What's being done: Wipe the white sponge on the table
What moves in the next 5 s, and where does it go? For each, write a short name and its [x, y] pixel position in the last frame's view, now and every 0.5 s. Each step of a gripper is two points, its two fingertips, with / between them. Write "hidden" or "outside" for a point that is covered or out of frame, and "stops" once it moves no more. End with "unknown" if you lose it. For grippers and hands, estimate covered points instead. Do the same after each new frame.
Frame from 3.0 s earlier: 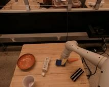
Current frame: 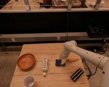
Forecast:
blue sponge: [60, 63] [60, 62] [61, 63] [61, 62] [60, 59] [55, 59] [50, 64] [52, 64] [53, 64] [55, 64] [56, 65]
white toothpaste tube: [45, 66] [45, 66] [45, 66] [45, 66] [45, 66] [45, 66] [43, 67] stops
robot's right gripper: [60, 60]/[60, 59] [60, 59]/[60, 59] [61, 60]/[61, 59] [61, 60]/[61, 59] [60, 55]/[59, 55] [54, 55]/[54, 55] [49, 61]/[49, 60] [53, 64]/[52, 63] [61, 63]/[60, 62] [60, 62]/[59, 61] [57, 62]/[57, 61]

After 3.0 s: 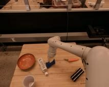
blue sponge: [50, 64] [52, 64] [53, 64] [55, 64] [56, 65] [58, 65] [59, 65] [58, 64] [57, 63] [53, 65] [54, 68]
robot's right gripper: [49, 61]/[49, 60] [53, 64]/[52, 63] [61, 63]/[60, 62] [60, 62]/[59, 61] [57, 62]/[57, 61] [57, 62]/[57, 61] [58, 62]/[57, 61] [58, 62]/[57, 61] [56, 60]/[55, 59] [52, 60]/[51, 59] [51, 65]/[50, 65]

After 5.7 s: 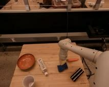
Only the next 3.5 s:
blue sponge: [63, 67] [59, 65] [56, 64] [57, 66] [65, 64] [70, 59] [68, 58] [64, 58]
orange toy carrot: [72, 60] [72, 60] [72, 60] [72, 60] [73, 59] [78, 57] [78, 56] [78, 56]
robot's right gripper: [61, 64]/[60, 63] [62, 58]/[61, 58] [55, 59]/[54, 58] [54, 64]/[53, 63] [63, 61]/[62, 61] [70, 56]/[69, 56] [67, 54]/[66, 54] [63, 55]/[62, 55]

